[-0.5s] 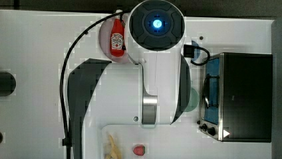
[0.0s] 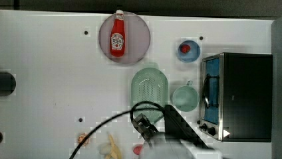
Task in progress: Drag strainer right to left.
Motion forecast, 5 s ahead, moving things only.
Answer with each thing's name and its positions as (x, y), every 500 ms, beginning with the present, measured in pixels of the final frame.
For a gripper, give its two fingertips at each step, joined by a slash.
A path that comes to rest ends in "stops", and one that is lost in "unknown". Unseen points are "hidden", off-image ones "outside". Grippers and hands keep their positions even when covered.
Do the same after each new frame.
green oval strainer: (149, 94) (149, 94) (149, 94) (149, 94) (149, 94) (145, 93) (142, 92) (124, 92) (108, 93) (99, 93) (86, 92)
gripper: (166, 149)/(145, 124) (168, 112)/(148, 87) (157, 105)/(148, 86) (150, 100)/(146, 81) (141, 107)/(138, 90) (137, 105)/(135, 88) (131, 103)/(130, 86) (112, 103)/(111, 86) (100, 103)/(100, 86) (90, 101)/(90, 83) (77, 103)/(76, 86)

